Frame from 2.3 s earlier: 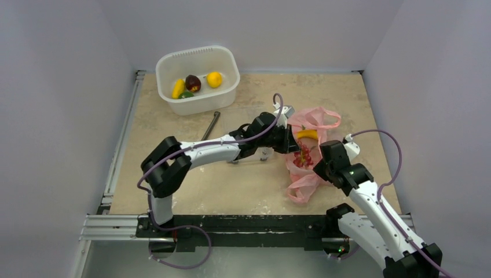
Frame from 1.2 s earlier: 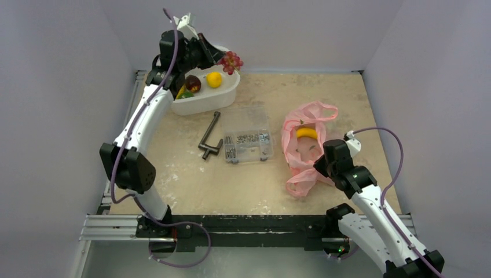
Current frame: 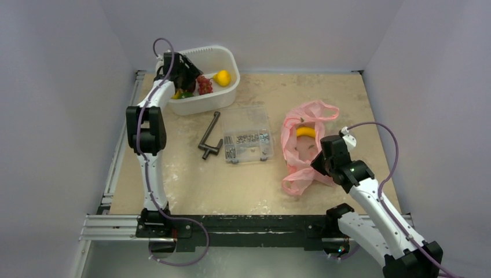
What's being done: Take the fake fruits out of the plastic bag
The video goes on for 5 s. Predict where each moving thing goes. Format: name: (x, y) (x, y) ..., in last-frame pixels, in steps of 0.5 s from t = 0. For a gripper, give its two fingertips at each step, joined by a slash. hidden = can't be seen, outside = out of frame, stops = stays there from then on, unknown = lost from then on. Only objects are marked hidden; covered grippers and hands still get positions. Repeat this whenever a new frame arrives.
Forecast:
yellow banana: (305, 133) (305, 134) (303, 134) (302, 134) hidden hidden hidden hidden hidden (302, 140) (286, 133)
pink plastic bag: (308, 147) (308, 152) (308, 150) (306, 155) (303, 162) (303, 162) (304, 160) (303, 160) (304, 157) (307, 153) (308, 149)
robot's left gripper: (194, 82)/(202, 73) (256, 100)/(266, 99) (296, 141)/(299, 144) (306, 141)/(309, 144) (296, 138)/(302, 144) (294, 136)/(305, 145) (297, 138)/(304, 144) (294, 139)/(299, 144) (296, 139)/(300, 145) (295, 142)/(299, 145) (270, 138)/(275, 141)
robot's right gripper: (314, 162)/(314, 162) (312, 169)/(312, 169) (311, 165)/(311, 165) (306, 169)/(306, 169) (304, 180)/(304, 180) (303, 180)/(303, 180) (303, 179)/(303, 179) (302, 178)/(302, 178) (302, 175)/(302, 175) (305, 168)/(305, 168) (310, 163)/(310, 163)

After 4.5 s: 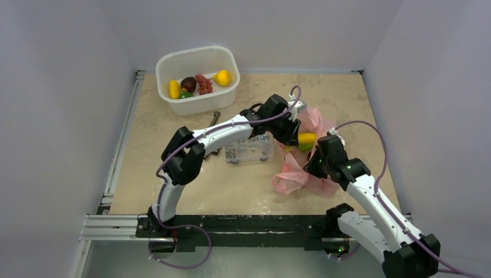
yellow banana: (302, 140) (286, 133) (249, 88) (223, 76) (201, 67) (197, 74) (197, 82) stops
robot's left gripper: (294, 142)/(299, 145) (269, 137)/(275, 140) (234, 98)/(240, 99) (203, 70)/(210, 69) (194, 81)/(199, 79) (191, 89)/(199, 83) (191, 87)/(203, 80) (257, 102)/(270, 104) (299, 132)/(308, 143) (300, 128)/(312, 138) (297, 132)/(310, 142)

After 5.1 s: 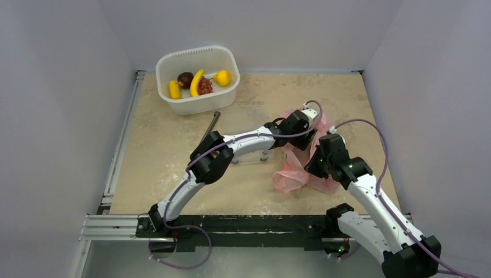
light green round fruit: hidden hidden (305, 137) hidden hidden hidden (290, 128) (255, 107) hidden (212, 86) (218, 85)
robot's left gripper: (297, 135)/(308, 143) (299, 140)/(302, 142) (302, 129)/(308, 134) (299, 132)/(312, 139) (301, 128)/(316, 136) (300, 133)/(309, 138) (293, 127)/(302, 132) (232, 94)/(243, 93) (214, 65)/(225, 64) (206, 82)/(217, 82) (203, 86)/(220, 83)

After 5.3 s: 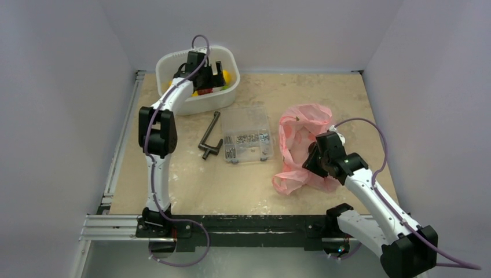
dark brown round fruit: (315, 149) hidden (314, 149) (312, 145) (300, 128) (301, 135) (301, 142) (301, 144) (304, 144) stops
bright red round fruit: hidden hidden hidden hidden (311, 129) hidden (315, 147) (315, 147) (315, 147) hidden hidden
pink plastic bag: (306, 149) (307, 152) (309, 154) (309, 150) (305, 136) (304, 137) (307, 139) (306, 145) (306, 149) stops
robot's left gripper: (208, 86)/(225, 83) (256, 103)/(271, 102) (266, 130)/(281, 131) (283, 135)/(284, 135) (288, 122)/(288, 122) (283, 137)/(283, 137) (275, 136)/(286, 138) (301, 146)/(307, 150) (297, 139)/(307, 146) (295, 141)/(309, 150) (304, 137)/(319, 143)
robot's right gripper: (304, 165)/(309, 168) (307, 155)/(329, 167) (308, 135)/(331, 140) (321, 134)/(322, 134) (323, 101)/(323, 101) (309, 134)/(331, 137) (322, 154)/(322, 154) (320, 152)/(320, 152) (319, 161)/(319, 161) stops

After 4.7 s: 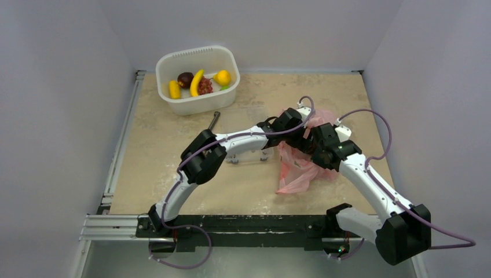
dark brown round fruit: (305, 145) (306, 145) (306, 144) (299, 143) (275, 142) hidden hidden hidden (209, 92) hidden (209, 93)
pink plastic bag: (307, 151) (307, 150) (307, 150) (307, 149) (306, 146) (305, 146) (305, 146) (305, 147) (304, 146) (291, 145) (292, 148)
robot's left gripper: (299, 139)/(313, 148) (303, 143)/(316, 148) (303, 145)/(314, 149) (307, 145)/(316, 149) (279, 151)/(289, 156) (233, 97)/(247, 102) (205, 69)/(219, 70) (206, 86)/(218, 85) (204, 88)/(221, 84) (232, 89)/(246, 86) (276, 135)/(285, 139)
robot's right gripper: (318, 161)/(318, 161) (316, 161)/(316, 161) (316, 160)/(316, 160) (318, 157)/(318, 157) (319, 155)/(319, 155) (318, 155)/(318, 155) (318, 156)/(318, 156) (317, 157)/(317, 157) (318, 157)/(318, 157) (303, 148)/(303, 148) (301, 156)/(301, 156)

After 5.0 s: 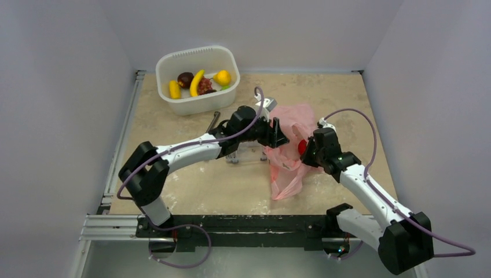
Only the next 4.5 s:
bright red round fruit: (305, 147) (305, 147) (305, 147) (305, 145) (305, 141) (304, 140) (297, 144) (282, 134) (244, 101) (206, 68)
pink plastic bag: (292, 148) (293, 149) (293, 149) (295, 150) (295, 150) (296, 149) (302, 144) (313, 141) (325, 143) (336, 144)
robot's left gripper: (280, 136)/(288, 140) (291, 146)/(296, 149) (296, 141)/(306, 146) (297, 144)/(312, 150) (306, 146)/(317, 149) (303, 145)/(313, 149) (295, 143)/(307, 148) (271, 135)/(282, 140) (216, 87)/(230, 85) (197, 69)/(208, 65)
robot's right gripper: (301, 157)/(301, 157) (302, 156)/(302, 156) (303, 157)/(303, 157) (303, 158)/(303, 158) (302, 158)/(302, 158) (302, 158)/(302, 158) (310, 154)/(310, 154) (323, 154)/(323, 154) (342, 157)/(342, 157) (341, 152)/(349, 159)

